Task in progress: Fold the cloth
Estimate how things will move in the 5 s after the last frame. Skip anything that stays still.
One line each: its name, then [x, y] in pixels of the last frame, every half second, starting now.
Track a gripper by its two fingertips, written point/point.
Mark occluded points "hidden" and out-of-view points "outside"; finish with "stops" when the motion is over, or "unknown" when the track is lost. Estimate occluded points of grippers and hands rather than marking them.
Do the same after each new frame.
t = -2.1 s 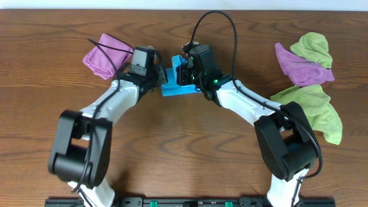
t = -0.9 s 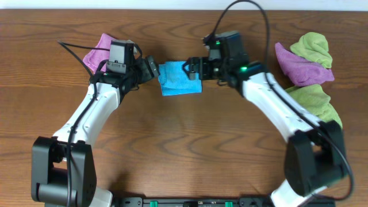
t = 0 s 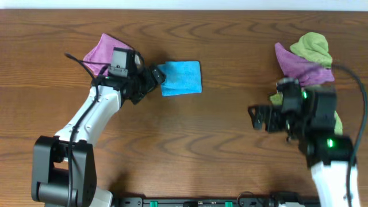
blue cloth: [181, 78] [181, 78] [181, 78] [182, 77] [182, 77] [183, 76] [167, 55] [132, 22] [110, 25] [112, 35] [111, 44]
robot's left gripper: [148, 90]/[166, 77] [153, 97]/[168, 82] [160, 97]/[174, 82] [164, 93]/[177, 78] [167, 90]/[179, 74] [173, 84]/[173, 84] [167, 56]/[167, 56] [124, 21]/[124, 20] [100, 18]/[101, 18] [107, 34]/[107, 33] [103, 54]/[103, 53]
robot's right gripper: [249, 110]/[277, 109] [251, 132]/[278, 134] stops

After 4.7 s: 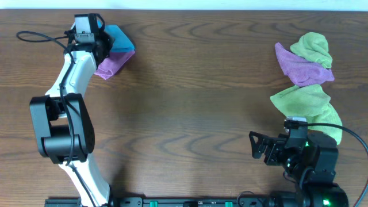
blue cloth: [112, 39] [111, 48] [109, 53] stops
robot's left gripper: [105, 43]/[106, 43] [102, 58]/[103, 57] [100, 71]/[107, 62] [87, 79]/[105, 62] [80, 71]/[102, 56] [69, 78]/[96, 63] [61, 92]/[93, 80] [71, 114]/[103, 106] [78, 126]/[110, 123] [87, 136]/[116, 135] [93, 138]/[123, 140]

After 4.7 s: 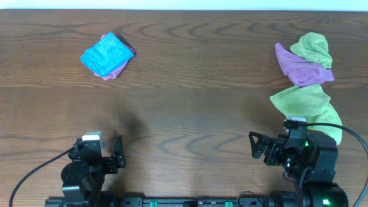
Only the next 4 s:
robot's left gripper: [91, 138]/[121, 138] [93, 139]/[122, 140] [97, 142]/[125, 144] stops
robot's right gripper: [251, 134]/[277, 136] [251, 133]/[277, 136] [251, 133]/[277, 136] [251, 134]/[277, 136] [251, 134]/[277, 136] [257, 137]/[286, 139] [255, 146]/[284, 144] [256, 147]/[286, 145] [256, 147]/[285, 148]

